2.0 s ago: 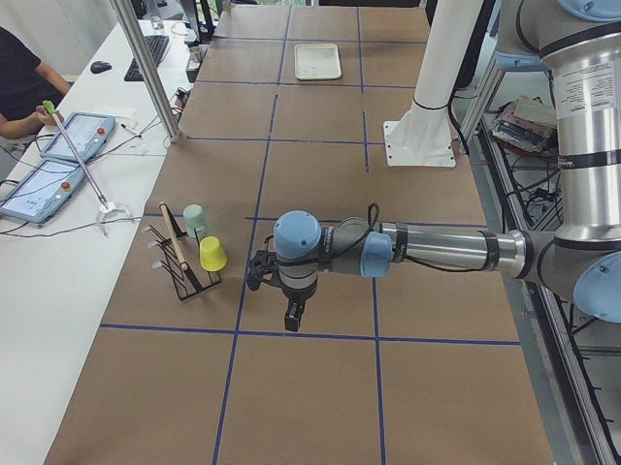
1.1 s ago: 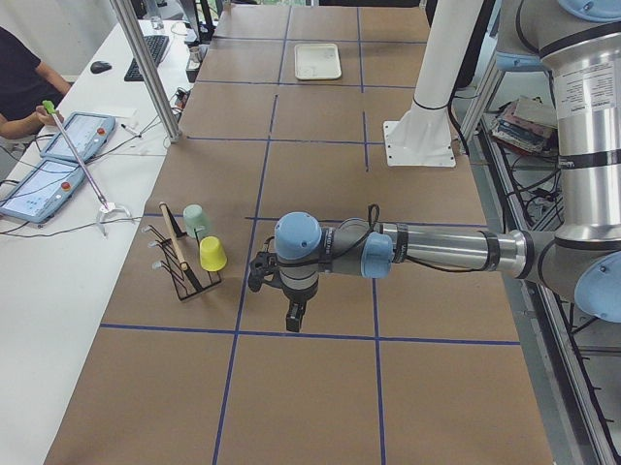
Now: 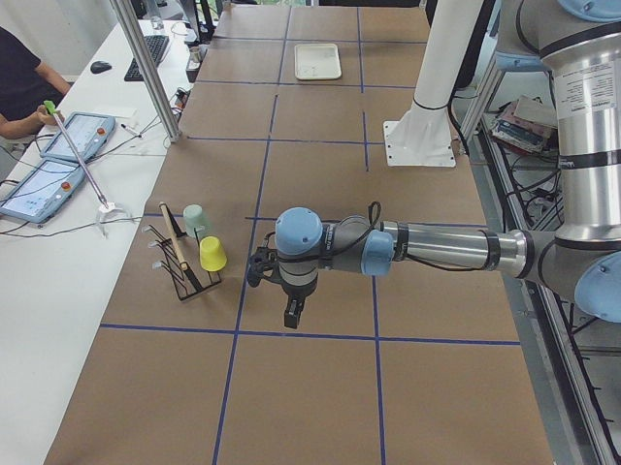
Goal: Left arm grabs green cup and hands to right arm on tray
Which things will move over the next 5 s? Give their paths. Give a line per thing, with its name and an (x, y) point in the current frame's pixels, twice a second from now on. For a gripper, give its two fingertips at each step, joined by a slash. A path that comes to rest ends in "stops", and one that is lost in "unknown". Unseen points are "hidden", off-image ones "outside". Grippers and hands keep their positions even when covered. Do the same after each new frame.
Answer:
robot's left gripper: (295, 322)/(304, 289) (296, 322)/(305, 289) (296, 314)/(306, 281) (276, 289)/(284, 256) (236, 236)/(245, 208) (205, 210)/(214, 188) (189, 214)/(200, 194) (188, 215)/(201, 197) (188, 221)/(199, 202) (189, 226)/(201, 208) (189, 225)/(200, 209)

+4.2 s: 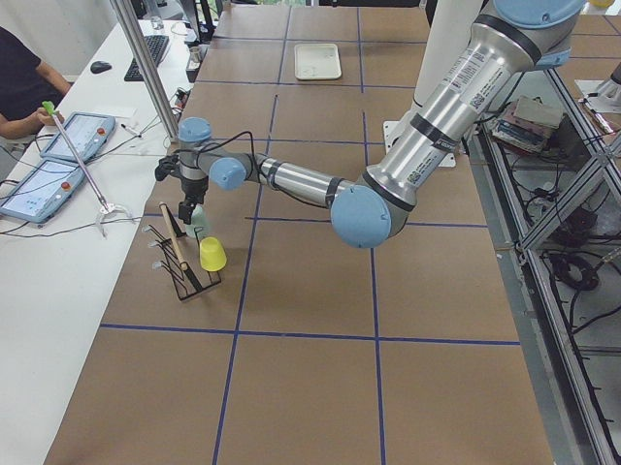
pale green cup: (196, 221) (193, 218) (190, 216) (188, 213) (200, 191) (215, 167) hidden hidden hidden hidden (323, 70)
robot's left gripper: (188, 223)/(200, 205) (189, 226)/(201, 209) (188, 224)/(198, 209) (179, 215)/(188, 202) (186, 199)/(195, 185) (206, 172)/(212, 157) (244, 144)/(244, 128) (268, 121)/(265, 103) (275, 111)/(272, 92) (289, 102)/(285, 84) (312, 89)/(306, 71)
robot's right gripper: (335, 7)/(333, 1) (335, 7)/(333, 1) (335, 7)/(333, 1) (335, 8)/(333, 2) (335, 8)/(333, 3) (332, 13)/(328, 8) (321, 27)/(316, 23) (308, 48)/(304, 45) (313, 53)/(312, 58) (326, 41)/(328, 57) (339, 38)/(340, 57)

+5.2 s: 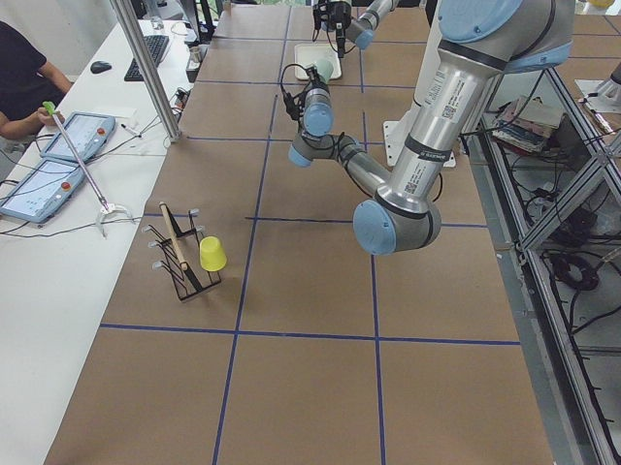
pale green cup: (323, 70) (328, 69) (334, 67) (338, 66) (339, 66) (340, 65) (340, 64) (340, 64) (326, 61) (312, 57) (306, 49)
robot's left gripper: (319, 86)/(313, 69) (332, 83)/(325, 66) (333, 82)/(327, 65) (336, 81)/(329, 65) (338, 80)/(331, 64) (339, 80)/(332, 64) (339, 81)/(331, 62) (338, 83)/(329, 60) (330, 97)/(320, 74) (299, 116)/(287, 93) (273, 144)/(263, 120)
robot's right gripper: (339, 36)/(340, 57) (335, 31)/(337, 54) (338, 36)/(341, 59) (333, 35)/(337, 59) (332, 41)/(336, 63) (336, 51)/(338, 62) (337, 57)/(337, 59) (336, 56)/(336, 57) (324, 39)/(324, 40) (311, 45)/(311, 46) (304, 51)/(304, 51)

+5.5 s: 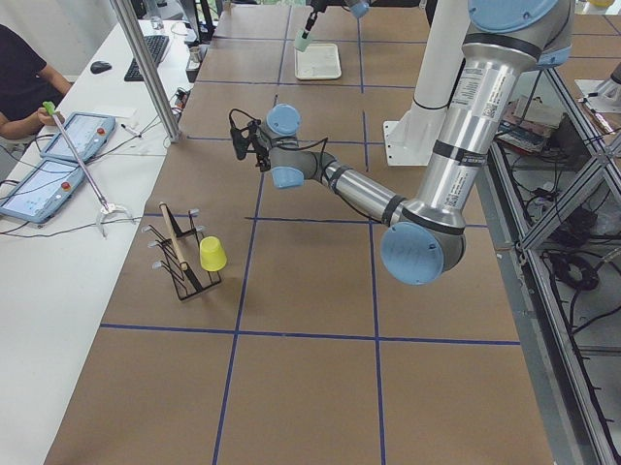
pale green cup: (303, 41) (312, 47) (320, 53) stops
robot's left gripper: (258, 171)/(252, 145) (274, 193)/(271, 169) (286, 205)/(286, 181) (288, 203)/(287, 179) (288, 200)/(288, 176) (292, 221)/(294, 197) (300, 267)/(310, 240) (312, 304)/(323, 271) (320, 329)/(326, 293) (316, 329)/(323, 293) (312, 323)/(320, 288)
robot's right gripper: (306, 36)/(306, 36) (316, 42)/(316, 42) (322, 54)/(322, 53) (321, 54)/(321, 53) (319, 51)/(318, 44) (315, 30)/(313, 22) (327, 7)/outside (341, 3)/outside stops

